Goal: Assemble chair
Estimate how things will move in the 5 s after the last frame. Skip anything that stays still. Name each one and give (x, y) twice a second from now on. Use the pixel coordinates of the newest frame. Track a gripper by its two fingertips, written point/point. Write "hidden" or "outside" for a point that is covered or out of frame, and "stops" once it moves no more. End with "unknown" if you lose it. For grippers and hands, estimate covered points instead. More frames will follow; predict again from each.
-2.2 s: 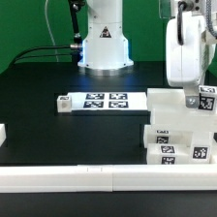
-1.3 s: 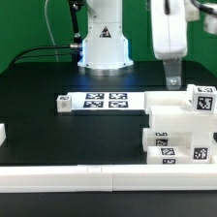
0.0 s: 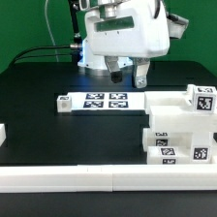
white cube nut with markers: (64, 104) (64, 104) (64, 104) (64, 104) (64, 104) (62, 104) (60, 103) (70, 106) (82, 108) (80, 108) (77, 110)
gripper: (117, 83)/(138, 86) (82, 85)/(113, 85) (62, 88)/(98, 87) (45, 95)/(76, 91) (48, 101)/(76, 99) (45, 105)/(73, 105) (52, 105)/(65, 105) (60, 109)/(73, 107) (79, 111)/(86, 107) (79, 111)/(83, 107) (79, 114)/(77, 108)

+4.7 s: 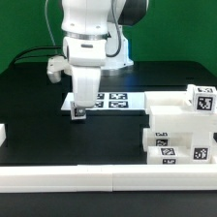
white cube nut with markers: (78, 110) (76, 110) (72, 108) stops
gripper: (80, 112)/(80, 107) (79, 114)/(75, 108) (78, 111)/(68, 106) (82, 114)/(59, 103) (74, 109)/(60, 94) (64, 109)/(63, 94) (54, 107)/(72, 95) (50, 104)/(79, 99) (49, 104)/(81, 102) (41, 104)/(69, 106) (48, 97)/(74, 98)

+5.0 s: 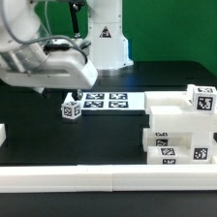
white cube nut with markers: (72, 110) (72, 110) (72, 110) (72, 110) (72, 100) (74, 85) (78, 75) (117, 62) (164, 51) (197, 59) (194, 69)
gripper: (48, 97)/(74, 98) (48, 100)/(73, 101) (55, 100)/(77, 104) (61, 104)/(82, 109) (67, 106)/(76, 108) (68, 85)/(79, 86) (75, 71)/(87, 70) (130, 48)/(146, 46) (157, 50)/(174, 49) (191, 56)/(209, 55) (185, 69)/(203, 68)

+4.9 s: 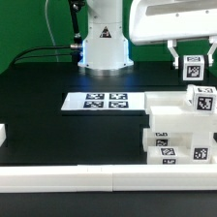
white cube nut with markers: (194, 68) (194, 73) (195, 75) (195, 74) (195, 72) (195, 74) (194, 78) (193, 80) (190, 81) stops
gripper: (185, 67)/(203, 66) (187, 75)/(204, 73) (186, 77)/(204, 76) (190, 77)/(208, 76) (187, 75)/(205, 74) (187, 76)/(204, 75) (185, 78)/(202, 77) (184, 81)/(201, 79) (177, 81)/(209, 79) (173, 82)/(211, 79) (164, 72)/(205, 69)

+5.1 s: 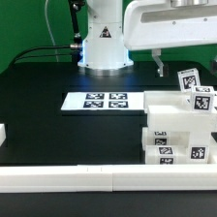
white cube nut with markers: (189, 81) (189, 81) (195, 80) (195, 81) (186, 82) stops
white cube nut with markers: (202, 99) (202, 99) (207, 99) (208, 99) (205, 101) stops
gripper: (167, 74)/(208, 71) (176, 80)/outside (188, 78)/(206, 78) (190, 78)/(204, 79) (177, 80)/(186, 82) (180, 78)/(200, 81) (171, 79)/(212, 77) (167, 83)/(208, 79) (179, 84)/(197, 83) (179, 83)/(197, 84) (177, 83)/(189, 85)

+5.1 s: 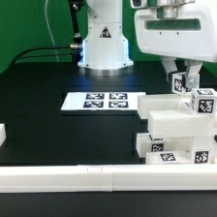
white cube nut with markers: (204, 102) (205, 102) (205, 103) (205, 103) (203, 102) (202, 102) (200, 103) (199, 104) (199, 104) (199, 104) (197, 103)
white chair assembly: (185, 132) (185, 132) (185, 132) (185, 132) (183, 132) (183, 132) (181, 133) stops
gripper: (177, 83)/(188, 85) (175, 83)/(190, 87) (168, 83)/(208, 83) (163, 85)/(205, 80) (175, 83)/(194, 82) (174, 83)/(190, 84) (174, 83)/(183, 86) (168, 81)/(194, 86) (167, 84)/(209, 83) (164, 87)/(202, 82) (174, 86)/(192, 84)

